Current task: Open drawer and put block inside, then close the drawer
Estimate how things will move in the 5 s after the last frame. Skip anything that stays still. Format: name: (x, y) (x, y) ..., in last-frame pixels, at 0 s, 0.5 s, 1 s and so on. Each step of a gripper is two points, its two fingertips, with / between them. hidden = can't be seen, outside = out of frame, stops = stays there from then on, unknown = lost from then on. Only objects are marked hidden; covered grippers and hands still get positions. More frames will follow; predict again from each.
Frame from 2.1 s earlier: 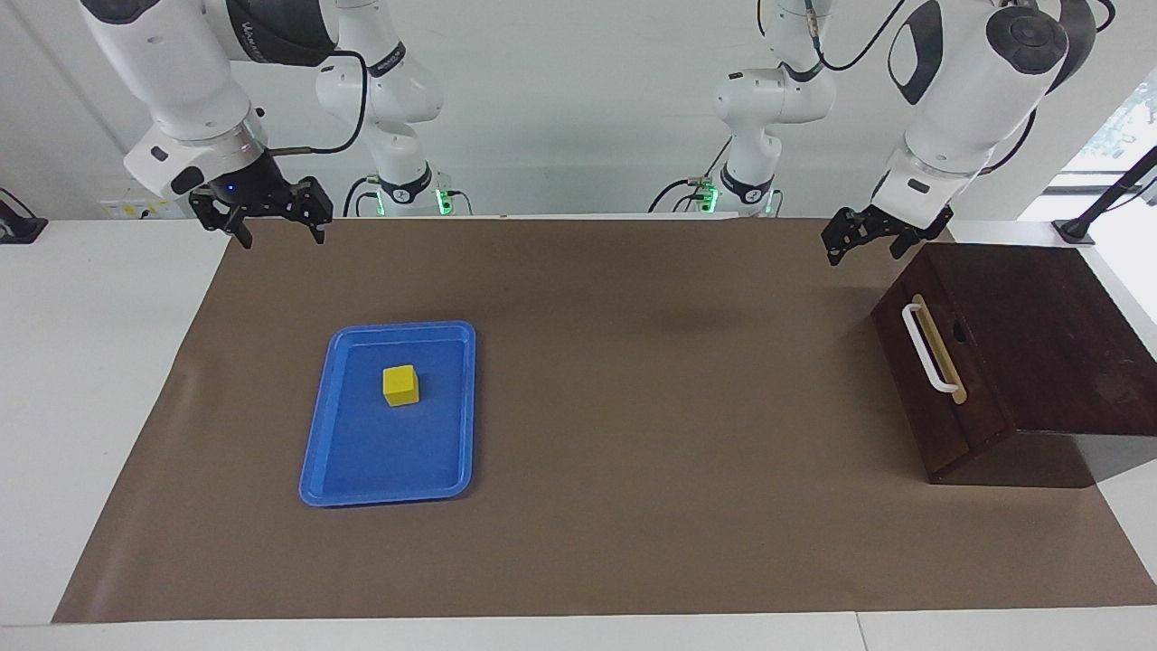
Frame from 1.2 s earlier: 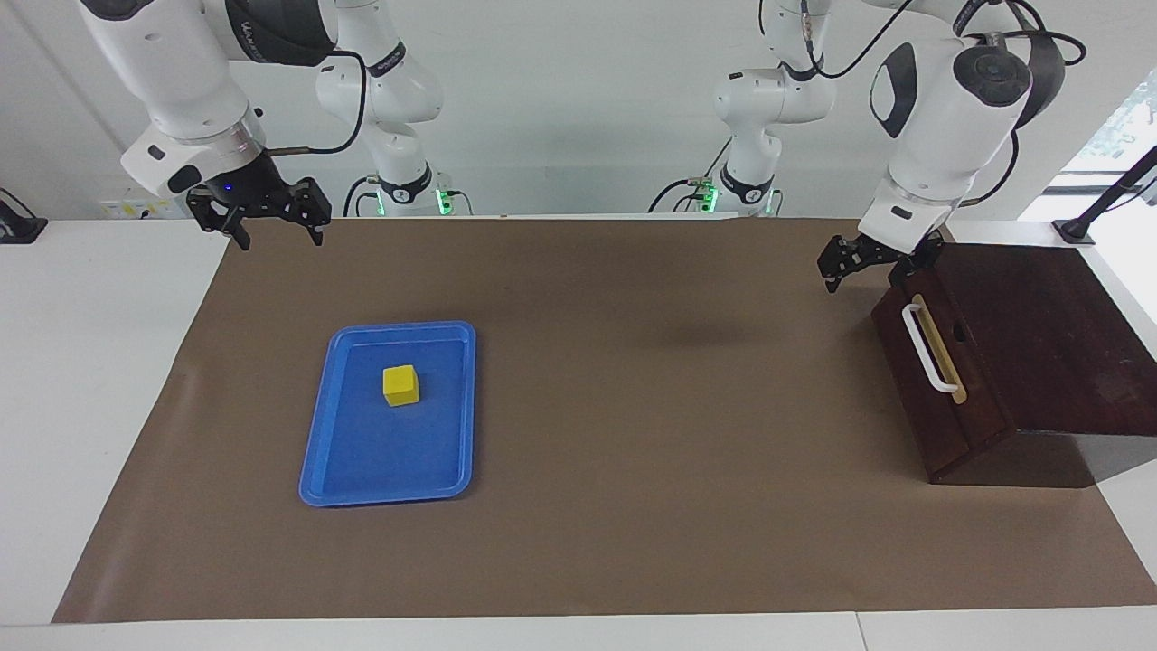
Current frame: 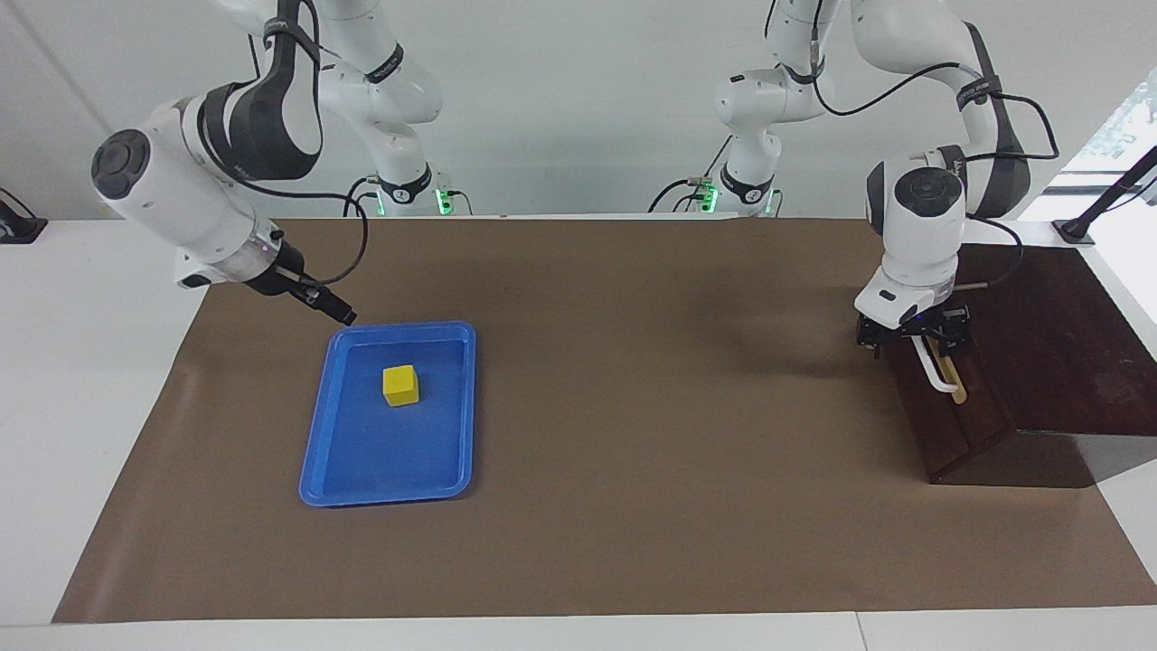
yellow block: (401, 385) (401, 385) (401, 385) (401, 385) (401, 385) (402, 385) (403, 382) (409, 378) (491, 340) (555, 327) (589, 320)
wooden drawer with white handle: (991, 349) (991, 349) (953, 350) (910, 349) stops
robot's left gripper: (880, 355)/(941, 353) (870, 359)/(929, 358) (821, 365)/(879, 362) (780, 361)/(836, 358) (780, 353)/(836, 348) (773, 303)/(831, 289) (705, 254)/(747, 225) (709, 288)/(714, 245) (700, 332)/(685, 285) (666, 339)/(649, 294) (646, 340)/(624, 297)
robot's right gripper: (314, 297)/(351, 321) (361, 336)/(376, 369) (369, 354)/(377, 391) (383, 366)/(388, 405) (388, 364)/(394, 403) (390, 364)/(395, 402) (398, 373)/(401, 396) (397, 370)/(401, 393) (482, 328)/(491, 353) (556, 311)/(565, 337) (588, 305)/(595, 331)

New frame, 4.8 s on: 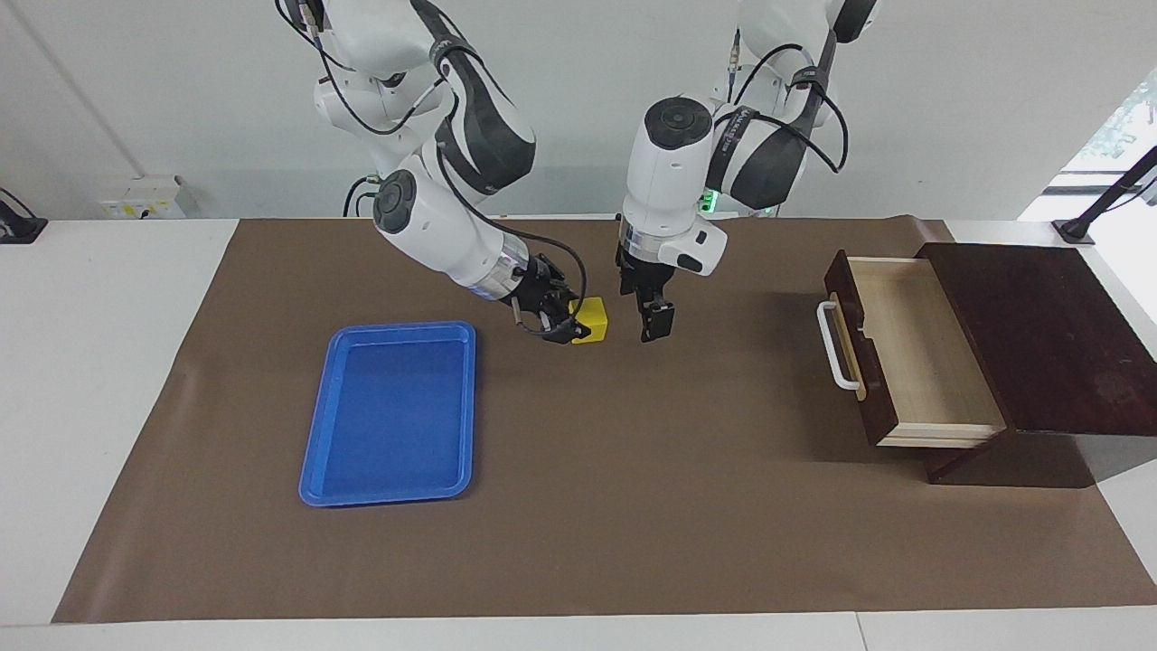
yellow block: (588, 320) (593, 319) (598, 318) (600, 318) (603, 318) (670, 315) (830, 298) (901, 298) (894, 310) stops
robot's left gripper: (649, 340)/(628, 297) (636, 340)/(616, 298) (618, 336)/(601, 294) (617, 335)/(607, 310) (618, 337)/(608, 312) (672, 338)/(663, 311) (854, 308)/(844, 280) (934, 324)/(925, 298) (910, 327)/(903, 301) (923, 335)/(909, 295) (844, 338)/(833, 293)
robot's right gripper: (580, 307)/(586, 333) (588, 305)/(594, 332) (591, 303)/(597, 330) (591, 303)/(598, 330) (590, 299)/(598, 333) (584, 293)/(593, 339) (508, 307)/(522, 351) (388, 306)/(431, 327) (280, 290)/(343, 288) (241, 225)/(309, 221) (244, 241)/(309, 237)

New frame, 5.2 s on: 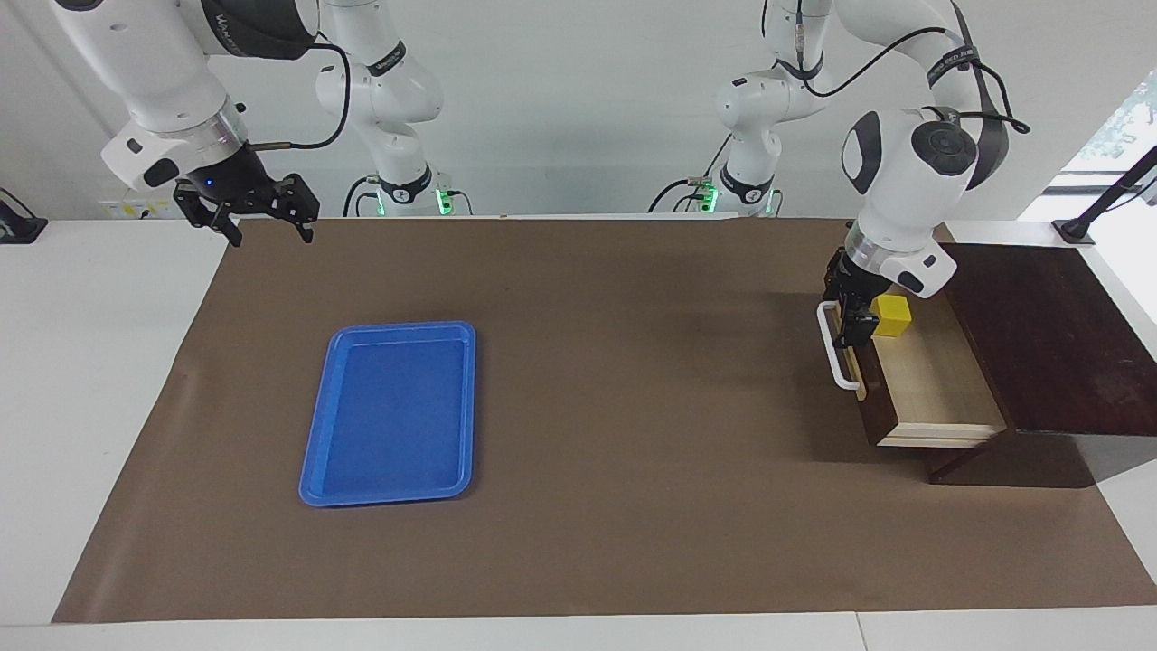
wooden drawer with white handle: (908, 349) (919, 347) (956, 348) (991, 349) stops
robot's left gripper: (840, 345)/(829, 301) (870, 346)/(858, 303) (937, 344)/(924, 302) (948, 343)/(936, 301) (937, 335)/(931, 293) (849, 275)/(874, 237) (807, 258)/(854, 238) (817, 256)/(872, 248) (814, 254)/(870, 248) (828, 252)/(884, 247) (836, 247)/(894, 246)

